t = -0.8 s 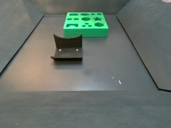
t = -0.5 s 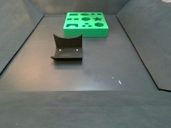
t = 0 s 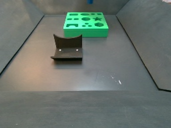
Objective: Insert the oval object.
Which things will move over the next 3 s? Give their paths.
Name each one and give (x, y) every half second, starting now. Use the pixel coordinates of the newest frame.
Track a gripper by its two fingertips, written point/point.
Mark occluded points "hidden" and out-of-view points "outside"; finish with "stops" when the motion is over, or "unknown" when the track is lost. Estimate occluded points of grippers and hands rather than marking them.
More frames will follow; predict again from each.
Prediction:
blue oval peg: (90, 1) (87, 3) (85, 5) (85, 5) (85, 5) (85, 7) (86, 9)
robot gripper: outside (90, 1)/(83, 0) (88, 2)/(81, 1) (87, 3)/(82, 1) (86, 3)/(83, 1) (86, 5)/(85, 3) (86, 8)/(87, 6)

